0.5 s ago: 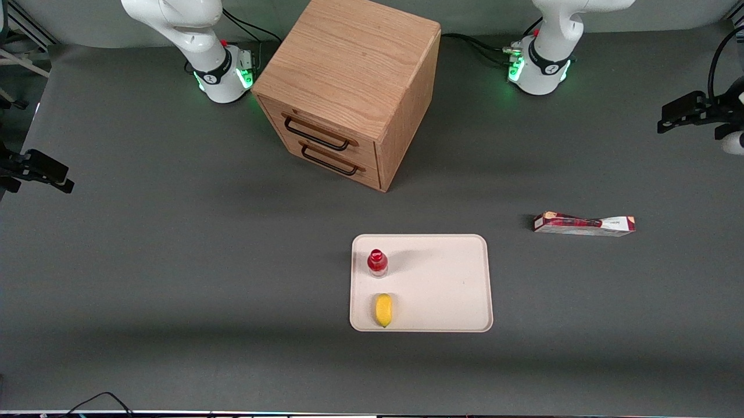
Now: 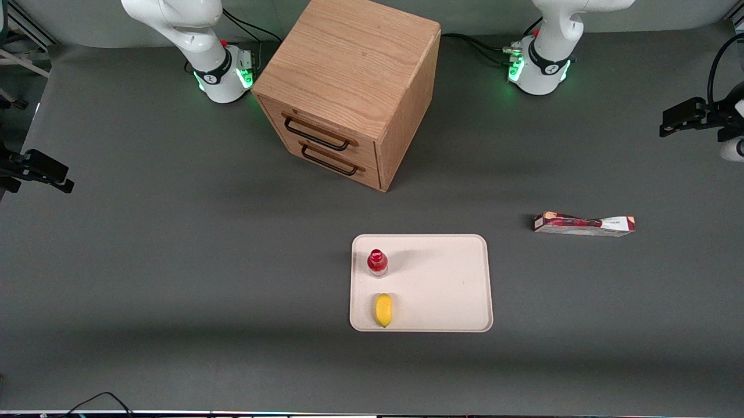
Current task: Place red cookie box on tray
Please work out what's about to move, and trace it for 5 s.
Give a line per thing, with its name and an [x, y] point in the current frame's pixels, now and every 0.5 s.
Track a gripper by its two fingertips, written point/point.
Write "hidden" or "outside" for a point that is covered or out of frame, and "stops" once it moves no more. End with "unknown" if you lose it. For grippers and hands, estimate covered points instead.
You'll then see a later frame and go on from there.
red cookie box: [584, 224] [584, 224] [584, 224] [583, 224] [583, 224] [585, 224] [589, 222] [548, 241] [499, 263] [475, 275] [475, 276]
right gripper: [660, 134]/[665, 115] [652, 173]/[656, 154] [643, 213]/[647, 193] [631, 243]/[636, 224] [612, 239]/[617, 224] [609, 244]/[618, 233] [614, 251]/[623, 239] [562, 268]/[573, 260] [501, 287]/[514, 283] [469, 297]/[485, 296] [481, 296]/[503, 294]

